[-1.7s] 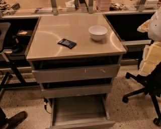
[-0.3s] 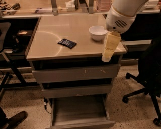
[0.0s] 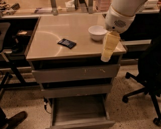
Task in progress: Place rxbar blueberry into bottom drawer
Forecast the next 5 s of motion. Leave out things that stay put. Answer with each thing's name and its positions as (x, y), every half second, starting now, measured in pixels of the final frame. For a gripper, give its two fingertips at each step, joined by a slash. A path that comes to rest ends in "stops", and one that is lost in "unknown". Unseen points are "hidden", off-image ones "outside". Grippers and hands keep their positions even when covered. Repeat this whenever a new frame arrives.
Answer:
robot gripper with yellow fingers: (105, 60)/(105, 27) (98, 56)/(102, 26) (92, 51)/(98, 23) (87, 45)/(94, 19) (81, 45)/(90, 20) (78, 43)/(86, 21) (75, 44)/(84, 23) (73, 45)/(82, 25) (70, 44)/(79, 25) (68, 44)/(77, 25) (63, 42)/(72, 25)

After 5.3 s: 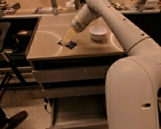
dark blue snack bar: (67, 44) (67, 44) (67, 44) (67, 44) (67, 44) (67, 44) (67, 44) (67, 42) (67, 42) (64, 46) (63, 47)
robot gripper with yellow fingers: (63, 45)/(72, 27) (64, 46)/(73, 29) (63, 46)/(73, 30) (62, 47)/(72, 31) (62, 49)/(71, 33) (63, 49)/(70, 36) (65, 46)/(68, 39) (66, 45)/(68, 40) (66, 45)/(68, 40) (65, 41)/(66, 38) (65, 39)/(66, 38)

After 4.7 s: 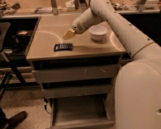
robot gripper with yellow fingers: (65, 39)/(66, 38) (66, 39)/(66, 38) (66, 40)/(66, 38) (65, 41)/(68, 36) (62, 45)/(73, 28) (62, 46)/(72, 29) (62, 49)/(70, 31) (62, 51)/(69, 32) (62, 52)/(69, 34) (62, 54)/(68, 36) (61, 56)/(68, 38)

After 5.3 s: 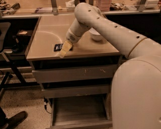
dark blue snack bar: (63, 47) (63, 48) (62, 48) (62, 49) (61, 49) (62, 50) (63, 51) (67, 56) (68, 61) (70, 66) (71, 72)
robot gripper with yellow fingers: (61, 57)/(67, 40) (61, 56)/(66, 42) (61, 54)/(65, 44) (61, 53)/(64, 46) (61, 53)/(63, 47) (62, 53)/(64, 47) (63, 55)/(65, 48) (66, 61)/(68, 54) (67, 65)/(69, 58) (68, 70)/(71, 63) (69, 77)/(72, 70)

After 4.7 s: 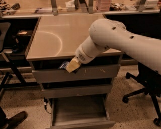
dark blue snack bar: (70, 67) (72, 75) (73, 82) (77, 93) (80, 98) (81, 100) (84, 104) (83, 106) (81, 109) (80, 110) (78, 111)
robot gripper with yellow fingers: (69, 72)/(71, 64) (70, 80)/(72, 72) (71, 87)/(73, 80) (76, 98)/(77, 92) (78, 102)/(79, 96) (79, 104)/(80, 99) (81, 107)/(83, 102) (81, 109)/(82, 104) (79, 111)/(80, 107) (78, 113)/(78, 109) (76, 114)/(77, 110)

